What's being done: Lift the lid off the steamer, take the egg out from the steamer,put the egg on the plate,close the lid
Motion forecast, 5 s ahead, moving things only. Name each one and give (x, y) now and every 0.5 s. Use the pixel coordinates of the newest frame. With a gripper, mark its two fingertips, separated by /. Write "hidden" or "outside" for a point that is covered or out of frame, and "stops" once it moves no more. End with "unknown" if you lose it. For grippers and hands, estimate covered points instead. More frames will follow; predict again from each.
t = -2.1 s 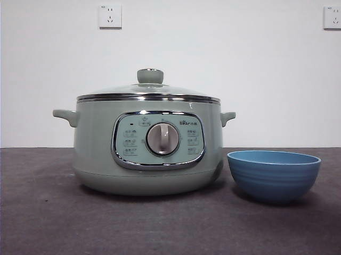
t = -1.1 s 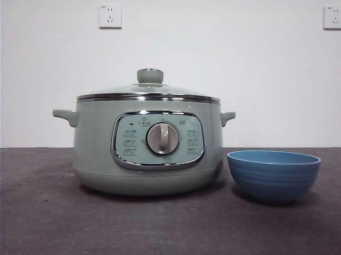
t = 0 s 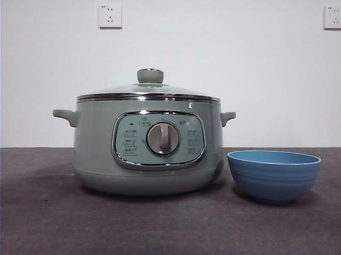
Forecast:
glass lid with green knob: (149, 89) (149, 89) (149, 89) (149, 89) (149, 89) (149, 89) (139, 61) (122, 9) hidden hidden hidden
left gripper: outside outside outside (96, 27)/(130, 17) (127, 71)/(161, 61) (139, 82)/(166, 79) outside outside outside outside outside
right gripper: outside outside outside outside outside outside outside outside (198, 1)/(235, 39) (125, 87)/(167, 98) (129, 128)/(168, 133)

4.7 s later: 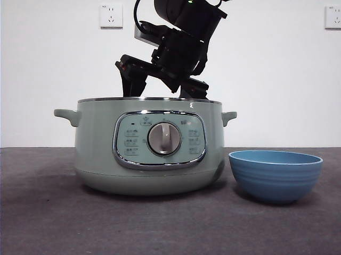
glass lid with green knob: hidden hidden hidden hidden hidden hidden hidden hidden hidden (132, 37) (149, 74)
left gripper: outside outside outside outside outside outside outside outside outside (124, 21)/(152, 20) (143, 58)/(170, 58)
right gripper: (126, 118)/(168, 123) (131, 137)/(167, 141) (138, 144)/(159, 146) outside outside (259, 135)/(287, 134) (258, 185)/(283, 187) (258, 160)/(286, 161) (256, 101)/(283, 103) outside outside

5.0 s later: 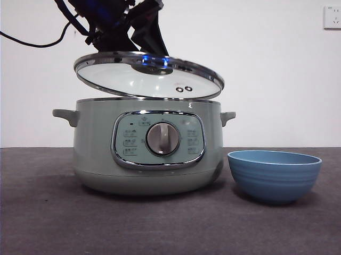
glass lid with green knob: (149, 75) (149, 86) (149, 89) stops
left gripper: (144, 59)/(170, 59) (143, 73)/(168, 73) (141, 83)/(166, 82) (138, 83)/(164, 82) (125, 76)/(161, 71) (105, 6)/(141, 0) outside outside outside outside outside

